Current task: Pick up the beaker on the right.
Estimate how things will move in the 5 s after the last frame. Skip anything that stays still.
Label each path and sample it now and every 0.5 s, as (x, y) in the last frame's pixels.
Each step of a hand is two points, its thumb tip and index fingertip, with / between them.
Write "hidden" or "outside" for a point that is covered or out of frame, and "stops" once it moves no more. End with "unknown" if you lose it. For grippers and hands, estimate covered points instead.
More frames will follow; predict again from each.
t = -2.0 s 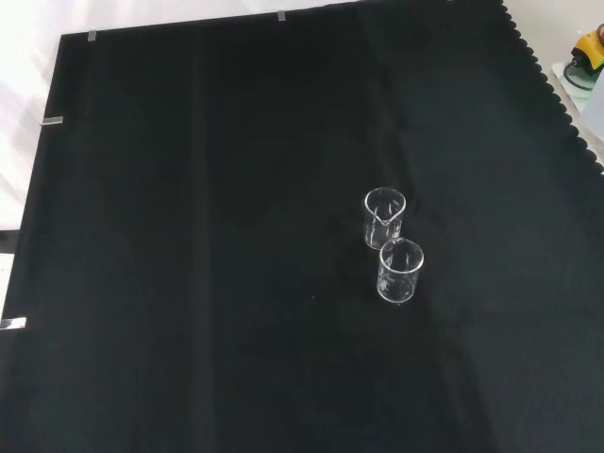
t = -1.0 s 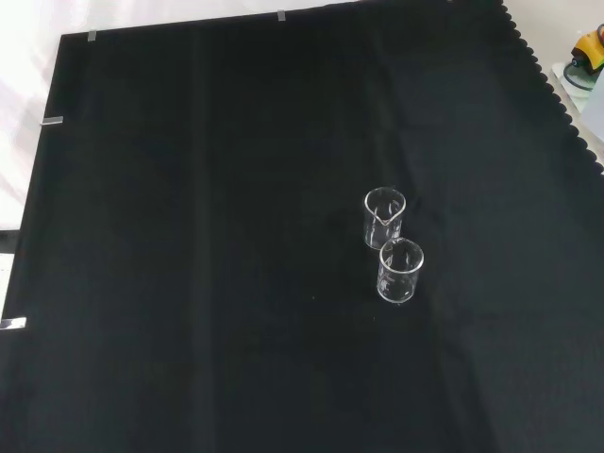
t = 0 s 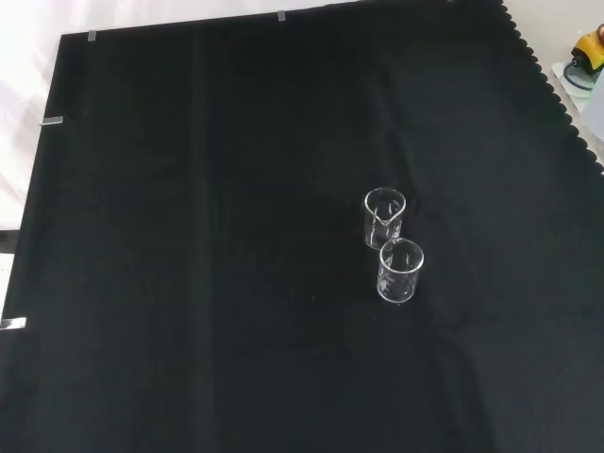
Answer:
black and white robot hand: outside outside (412, 19)/(358, 8) (405, 51)/(348, 42) (409, 77)/(345, 67) (414, 99)/(344, 89) (414, 117)/(342, 110) (411, 126)/(340, 122) (409, 132)/(338, 131) (410, 138)/(338, 137) (415, 148)/(341, 147)

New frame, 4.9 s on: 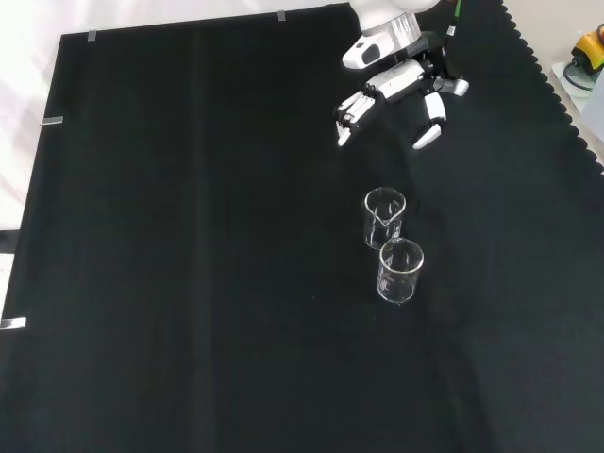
black and white robot hand: (414, 147)/(341, 145) (418, 153)/(344, 154) (421, 159)/(346, 162) (422, 163)/(344, 167) (423, 168)/(342, 172) (420, 174)/(343, 178) (417, 180)/(344, 184) (415, 186)/(345, 190) (416, 188)/(347, 193) (416, 191)/(349, 197) (416, 194)/(352, 200)

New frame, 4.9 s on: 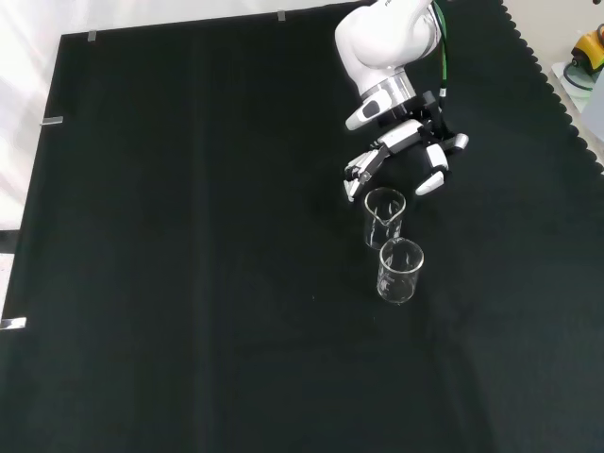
black and white robot hand: (416, 193)/(351, 200) (416, 196)/(352, 201) (417, 201)/(349, 208) (418, 207)/(348, 212) (420, 211)/(347, 216) (421, 214)/(346, 218) (419, 216)/(345, 218) (417, 217)/(344, 219) (415, 219)/(343, 220) (414, 222)/(347, 224) (412, 224)/(351, 229)

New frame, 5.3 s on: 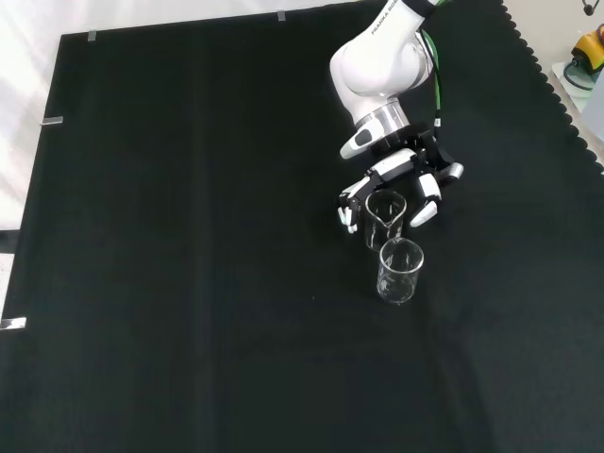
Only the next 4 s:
clear glass beaker: (385, 220) (385, 220) (386, 221) (390, 219) (392, 211) (392, 201) (392, 192) (393, 182) (394, 178)
black and white robot hand: (412, 226)/(353, 231) (411, 226)/(352, 232) (410, 228)/(356, 236) (413, 231)/(365, 231) (420, 225)/(368, 223) (421, 215)/(367, 213) (422, 204)/(367, 204) (424, 193)/(368, 196) (425, 188)/(369, 193)

